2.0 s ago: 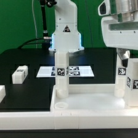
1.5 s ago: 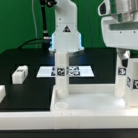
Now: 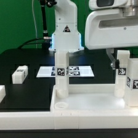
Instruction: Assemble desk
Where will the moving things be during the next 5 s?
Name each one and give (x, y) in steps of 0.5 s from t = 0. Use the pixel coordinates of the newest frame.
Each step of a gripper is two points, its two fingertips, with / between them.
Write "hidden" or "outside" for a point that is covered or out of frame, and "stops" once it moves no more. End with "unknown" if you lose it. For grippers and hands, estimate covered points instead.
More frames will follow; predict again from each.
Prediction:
white desk leg: (134, 83) (133, 83) (133, 83) (134, 84) (134, 84) (134, 84) (131, 84) (128, 84) (132, 85) (133, 85) (133, 85)
white desk top: (95, 99) (95, 99) (95, 99) (95, 99) (95, 99) (95, 99) (94, 98) (92, 97) (95, 99) stops
gripper: (120, 68)/outside (127, 68)/outside (127, 67)/(137, 69) (128, 67)/(134, 70) (117, 70)/outside (122, 68)/outside (112, 74)/outside (121, 72)/(135, 71) (127, 71)/(137, 73) (132, 70)/(136, 74) (125, 69)/outside

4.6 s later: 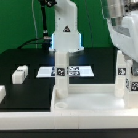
gripper: (131, 70)/(137, 74) (125, 71)/outside (121, 72)/outside (128, 74)/outside (127, 73)/outside (130, 72)/(134, 77) (131, 72)/(132, 76) (127, 68)/(133, 78) (114, 59)/(121, 65) (106, 59)/(116, 64) (72, 48)/(88, 48)

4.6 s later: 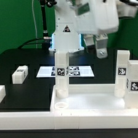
gripper: (98, 56)/(107, 60) (72, 49)/(90, 48) (43, 53)/(66, 50) (22, 53)/(47, 50) (7, 63)/(30, 61) (7, 64)/(29, 61) (6, 73)/(26, 71) (5, 73)/(24, 72) (6, 73)/(25, 73) (8, 76)/(26, 75) (13, 76)/(21, 75)

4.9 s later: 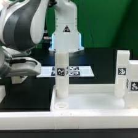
white desk leg: (20, 74) (19, 67) (19, 60) (15, 64) (15, 43) (16, 45) (23, 38) (28, 46) (50, 62) (56, 65) (59, 73)
gripper: (10, 76)/(24, 75) (13, 76)/(21, 75) (10, 67)/(19, 66) (6, 62)/(15, 61) (6, 37)/(17, 35) (5, 36)/(17, 35) (13, 20)/(27, 19) (23, 27)/(37, 27) (40, 42)/(54, 42) (46, 44)/(60, 44) (54, 55)/(68, 55)

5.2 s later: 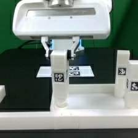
white desk leg: (134, 85) (133, 85) (131, 85) (131, 85) (131, 85) (131, 85) (131, 85) (132, 85) (133, 85) stops
white desk leg: (60, 78) (60, 83) (59, 82) (59, 82) (59, 82) (59, 82) (59, 82) (59, 82) (59, 81) (59, 82) (58, 82)
gripper: (54, 58)/(68, 58) (54, 64)/(68, 64) (53, 63)/(67, 64) (46, 63)/(74, 65) (45, 63)/(75, 65) (45, 62)/(75, 63) (52, 69)/(81, 67) (46, 65)/(76, 63) (54, 64)/(67, 64) (55, 64)/(62, 67) (61, 64)/(61, 67)

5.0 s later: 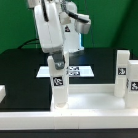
white desk leg: (58, 82) (56, 81) (54, 82) (55, 82) (56, 82) (57, 82) (58, 82) (60, 82) stops
gripper: (61, 64)/(61, 67) (56, 65)/(75, 69) (48, 67)/(74, 68) (39, 66)/(67, 66) (46, 65)/(67, 65) (52, 64)/(62, 66) (61, 64)/(61, 68) (64, 64)/(62, 70) (57, 64)/(75, 67) (50, 67)/(77, 66) (56, 66)/(66, 67)

